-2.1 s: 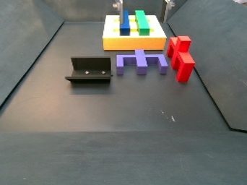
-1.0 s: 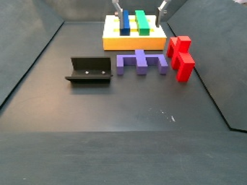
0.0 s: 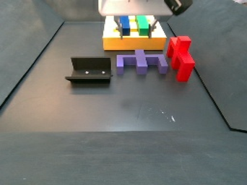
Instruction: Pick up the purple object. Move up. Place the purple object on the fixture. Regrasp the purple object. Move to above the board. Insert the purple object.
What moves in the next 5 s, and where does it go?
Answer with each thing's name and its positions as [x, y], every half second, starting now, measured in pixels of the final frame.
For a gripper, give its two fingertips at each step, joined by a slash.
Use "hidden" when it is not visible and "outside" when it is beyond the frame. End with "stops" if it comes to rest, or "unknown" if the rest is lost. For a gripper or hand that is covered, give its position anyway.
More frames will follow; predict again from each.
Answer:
purple three-pronged block: [142, 61] [142, 61] [142, 61] [142, 61] [142, 61] [141, 61] [140, 61] [140, 61] [140, 63] [142, 50] [131, 44]
gripper: [121, 37]/[147, 37] [122, 48]/[146, 48] [123, 54]/[146, 54] [124, 55]/[147, 55] [124, 56]/[147, 55] [129, 57]/[143, 56] [132, 57]/[142, 56] [132, 56]/[142, 56] [132, 58]/[142, 57] [132, 46]/[143, 45] [123, 39]/[135, 38]

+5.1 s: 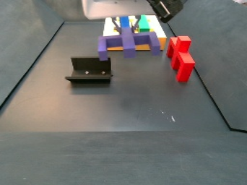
purple three-pronged block: [129, 43] [114, 41] [102, 43] [93, 48] [88, 55] [89, 60] [90, 62] stops
gripper: [120, 36]/[132, 35] [106, 32]/[118, 32] [94, 29]/[107, 29] [84, 34]/[98, 34] [80, 44]/[93, 44] [73, 46]/[101, 46] [71, 42]/[101, 42] [71, 39]/[101, 41] [69, 44]/[100, 44] [68, 46]/[99, 46] [70, 43]/[102, 42]

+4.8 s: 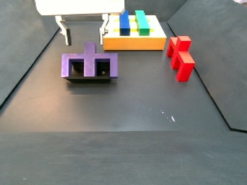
gripper: [69, 45]/[100, 44] [73, 41]/[104, 39] [76, 41]/[106, 38] [78, 49]/[107, 48] [80, 50]/[108, 50] [81, 52]/[109, 52] [82, 53]/[109, 53] [86, 53]/[103, 53] [89, 53]/[101, 53] stops

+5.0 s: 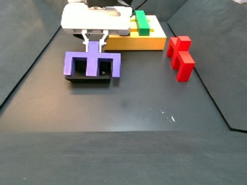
purple three-pronged block: [92, 61] [86, 23] hidden hidden hidden hidden hidden hidden hidden [132, 3] [133, 2]
gripper: [87, 53]/[100, 53] [80, 13]/[94, 14] outside outside outside outside outside outside outside outside outside

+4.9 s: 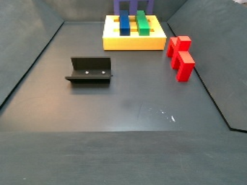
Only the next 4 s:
purple three-pronged block: [134, 2] [133, 3] [133, 3] [133, 5] [133, 7] [133, 9] [132, 10] [133, 10] [132, 13]
gripper: outside outside outside outside outside [127, 2]/[136, 2] [127, 3]/[136, 2] [128, 3]/[136, 3] [126, 6]/[135, 5]

